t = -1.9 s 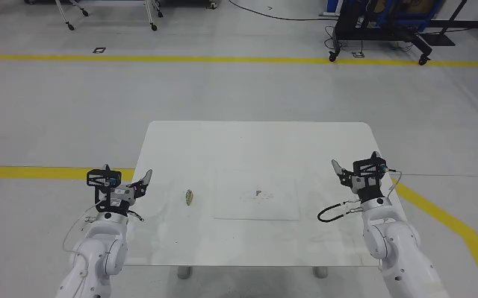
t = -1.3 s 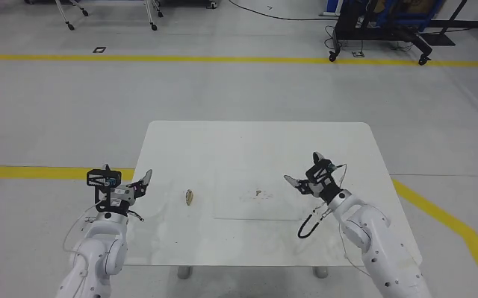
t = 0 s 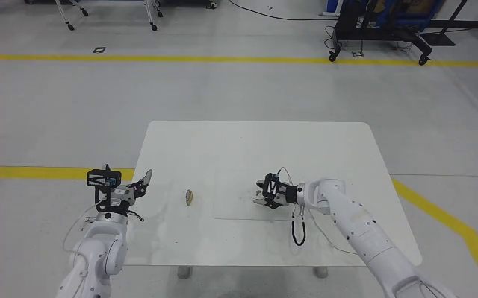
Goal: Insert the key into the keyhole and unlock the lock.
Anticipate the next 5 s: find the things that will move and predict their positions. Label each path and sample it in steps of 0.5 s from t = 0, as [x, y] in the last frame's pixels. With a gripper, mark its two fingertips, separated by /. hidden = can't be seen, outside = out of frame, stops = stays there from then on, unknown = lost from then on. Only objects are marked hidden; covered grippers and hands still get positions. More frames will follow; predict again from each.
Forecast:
small metal key: [258, 193] [257, 193] [257, 191] [258, 186] [259, 185] [256, 177] [255, 174] [252, 174] [242, 177] [238, 182] [236, 184]
robot's left gripper: [108, 167]/[156, 172] [108, 167]/[156, 172] [108, 167]/[156, 172] [108, 167]/[156, 172] [108, 167]/[156, 172] [108, 167]/[156, 172] [164, 176]/[182, 187] [210, 180]/[201, 184] [230, 178]/[227, 186] [232, 181]/[230, 186] [232, 188]/[232, 188]
robot's right gripper: [254, 205]/[259, 184] [254, 197]/[255, 191] [255, 191]/[255, 191] [257, 186]/[257, 186] [258, 185]/[259, 185] [255, 171]/[255, 171] [255, 171]/[255, 171] [255, 171]/[255, 171] [243, 174]/[243, 173] [239, 179]/[239, 179] [236, 181]/[236, 181]

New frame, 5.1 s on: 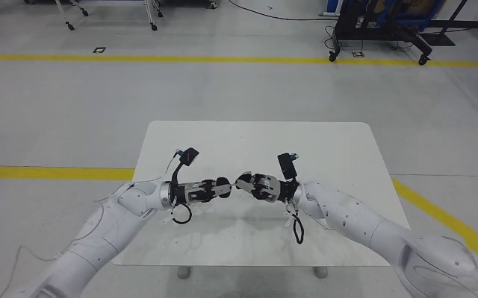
small metal key: [235, 185] [233, 186] [233, 186] [233, 187] [233, 188] [232, 189] [235, 189] [245, 184] [253, 180] [261, 175] [266, 173]
robot's left gripper: [231, 188]/[231, 188] [231, 187]/[231, 188] [231, 185]/[228, 192] [231, 189]/[231, 189] [229, 187]/[229, 187] [229, 190]/[229, 191] [230, 190]/[230, 191] [219, 172]/[216, 191] [210, 165]/[210, 188] [165, 181]/[189, 212] [172, 185]/[198, 210]
robot's right gripper: [235, 182]/[235, 182] [234, 185]/[234, 185] [233, 187]/[233, 187] [233, 189]/[233, 188] [235, 195]/[234, 184] [236, 194]/[235, 186] [234, 190]/[234, 190] [254, 183]/[254, 182] [269, 173]/[269, 173] stops

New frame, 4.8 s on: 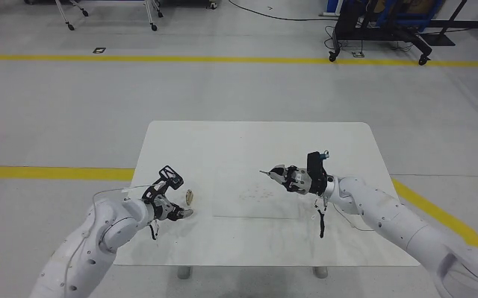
brass padlock: [189, 197] [189, 197] [189, 197] [190, 194] [197, 195] [193, 201] [193, 202] [193, 203] [194, 203] [195, 202] [200, 197]
robot's left gripper: [167, 189]/[194, 216] [182, 187]/[196, 200] [191, 192]/[192, 193] [191, 190]/[191, 190] [196, 193]/[197, 194] [193, 190]/[199, 197] [197, 195]/[197, 195] [196, 193]/[203, 202] [194, 197]/[201, 206] [197, 202]/[197, 202] [198, 196]/[198, 197]

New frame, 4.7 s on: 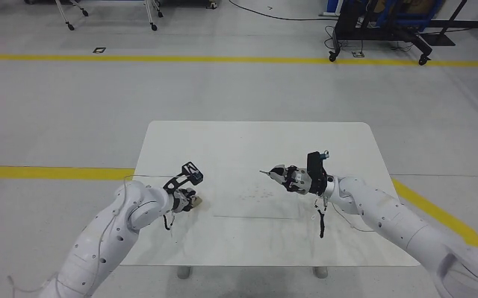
small metal key: [266, 173] [265, 171] [264, 169] [266, 156] [267, 150] [255, 145] [241, 150] [249, 150] [243, 154] [248, 159] [254, 162]
brass padlock: [195, 201] [203, 195] [211, 188] [225, 178] [226, 173] [235, 162] [240, 164] [226, 164] [227, 159] [230, 154] [234, 152]
robot's left gripper: [195, 199]/[195, 200] [203, 192]/[204, 192] [206, 192]/[206, 192] [224, 174]/[224, 175] [226, 169]/[226, 169] [236, 160]/[236, 160] [241, 162]/[241, 161] [235, 156]/[235, 156] [236, 151]/[236, 151] [238, 141]/[238, 141] [242, 146]/[242, 146]
robot's right gripper: [269, 173]/[269, 173] [269, 173]/[269, 173] [267, 174]/[267, 174] [269, 157]/[269, 157] [270, 152]/[270, 151] [258, 146]/[258, 146] [245, 151]/[245, 151] [254, 152]/[254, 151] [246, 155]/[246, 155] [256, 163]/[257, 162] [256, 159]/[256, 158]

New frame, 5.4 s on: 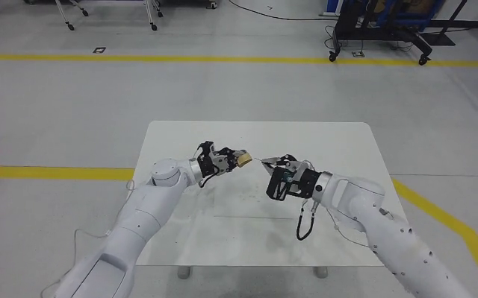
small metal key: [259, 159] [256, 165] [255, 165] [252, 170] [252, 170] [252, 170] [256, 169] [254, 170] [255, 169] [251, 169] [251, 167]
robot's right gripper: [262, 162]/[262, 161] [256, 167]/[256, 166] [255, 166]/[255, 166] [251, 173]/[251, 173] [252, 172]/[252, 172] [252, 171]/[252, 171] [256, 169]/[256, 169] stops

